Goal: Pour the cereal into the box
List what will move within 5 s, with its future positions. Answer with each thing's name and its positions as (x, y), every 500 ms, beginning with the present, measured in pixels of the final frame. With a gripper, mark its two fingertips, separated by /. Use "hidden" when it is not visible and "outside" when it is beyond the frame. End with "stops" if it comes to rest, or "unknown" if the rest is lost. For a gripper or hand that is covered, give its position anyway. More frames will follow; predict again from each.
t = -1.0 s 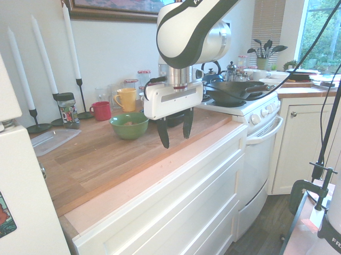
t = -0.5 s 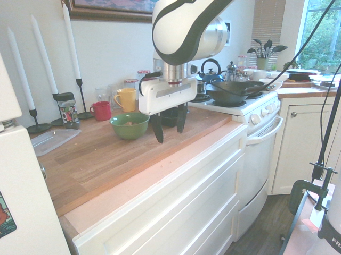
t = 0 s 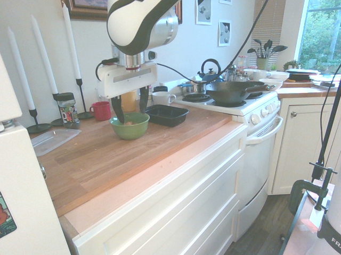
green bowl: (129, 126) (129, 126) (129, 126) (129, 126) (131, 125) (133, 124) (137, 115) (150, 94) (157, 89) (158, 92) (158, 93)
robot gripper: (123, 124)/(143, 114) (107, 136)/(126, 125) (104, 147)/(124, 133) (112, 144)/(126, 133) (117, 140)/(126, 131) (118, 134)/(124, 129) (122, 122)/(126, 119) (133, 99)/(138, 97) (141, 90)/(147, 90) stops

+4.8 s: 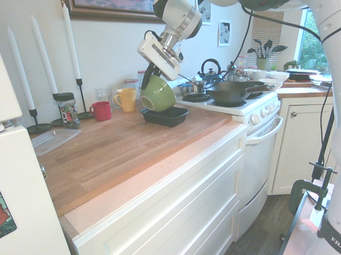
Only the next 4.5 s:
green bowl: (158, 94) (158, 93) (159, 91) (159, 91) (159, 91) (158, 90) (159, 92) (148, 101) (131, 121) (123, 131)
robot gripper: (142, 90)/(148, 91) (144, 85)/(149, 87) (147, 80)/(150, 83) (149, 77)/(151, 80) (149, 77)/(151, 80) (145, 83)/(149, 85) (145, 94)/(149, 93) (135, 110)/(139, 107) (119, 132)/(123, 129) (112, 144)/(116, 139)

